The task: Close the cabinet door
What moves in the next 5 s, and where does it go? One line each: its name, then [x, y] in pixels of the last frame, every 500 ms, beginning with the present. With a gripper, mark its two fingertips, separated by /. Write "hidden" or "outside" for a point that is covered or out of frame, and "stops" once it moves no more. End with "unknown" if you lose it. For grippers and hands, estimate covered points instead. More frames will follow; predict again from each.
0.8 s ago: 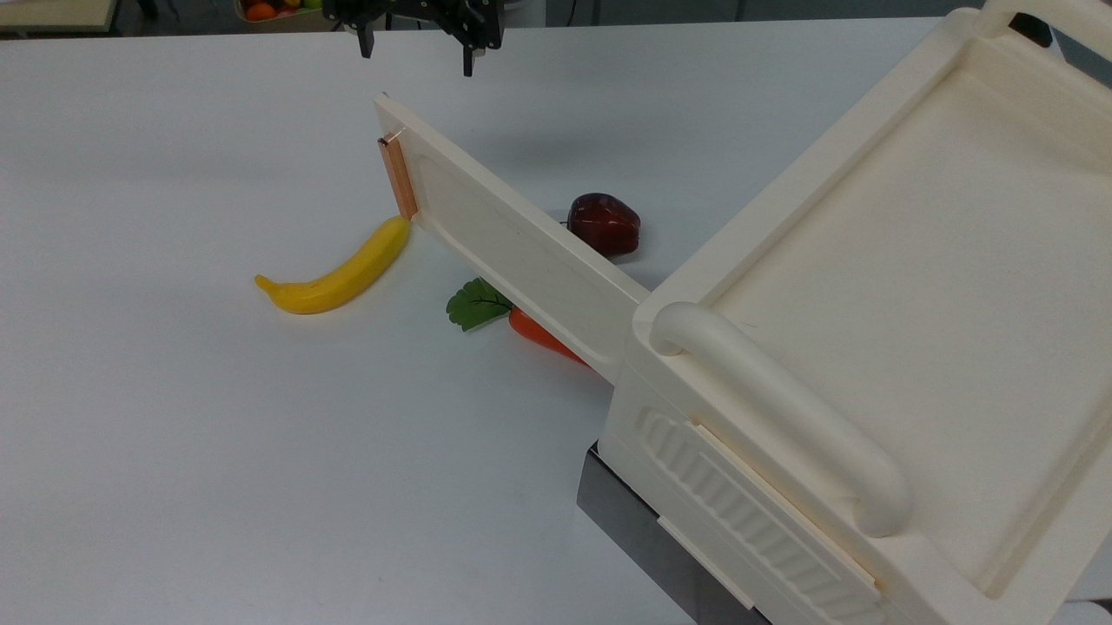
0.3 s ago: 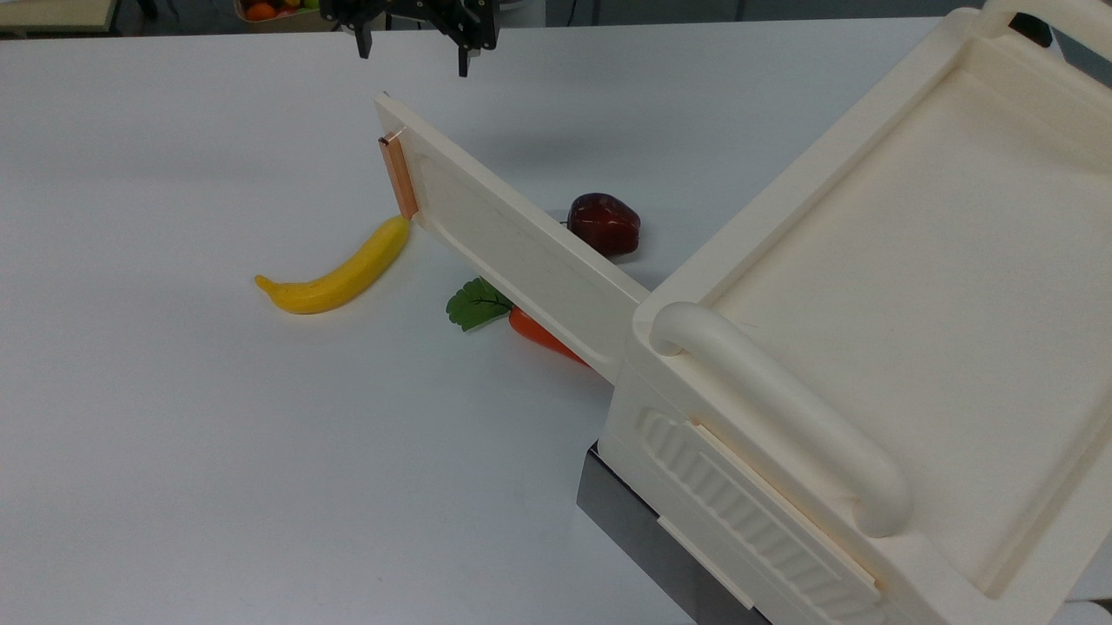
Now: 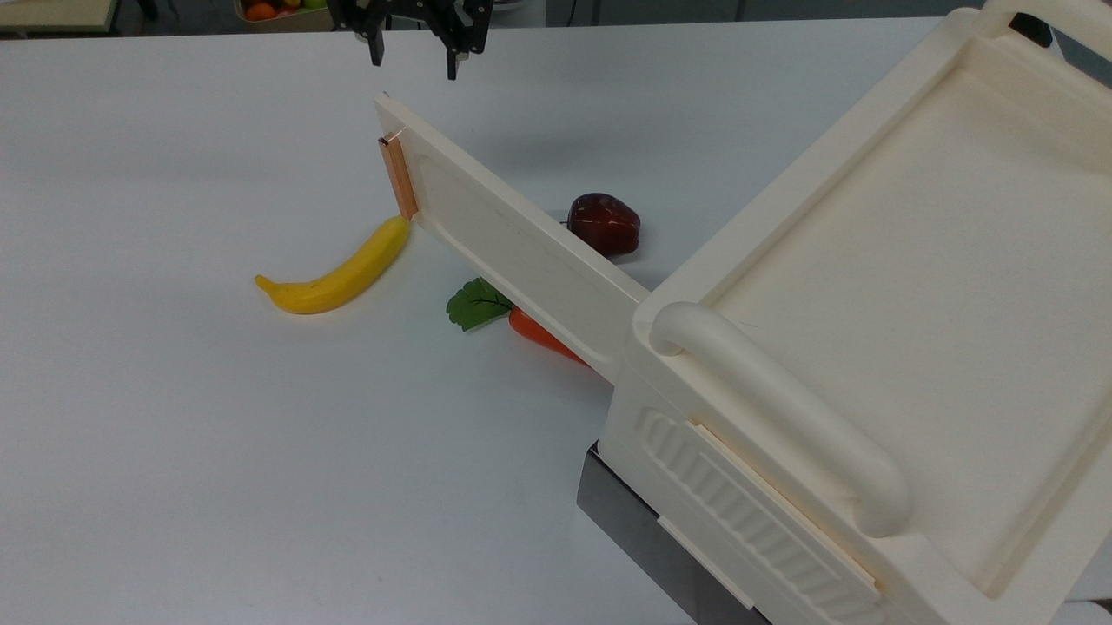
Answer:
cream cabinet door: [511, 240] [511, 240] [511, 240] [511, 240] [511, 240] [515, 240] [546, 250] hidden hidden hidden hidden
gripper: [384, 63]/[453, 75] [418, 74]/[419, 74] [409, 55]/[410, 55] [385, 17]/[386, 17] [365, 106]/[366, 106] [369, 164]/[370, 165] [492, 173]/[492, 173] [759, 134]/[760, 134] [757, 141]/[758, 142] [660, 166]/[661, 166] [532, 156]/[533, 156]

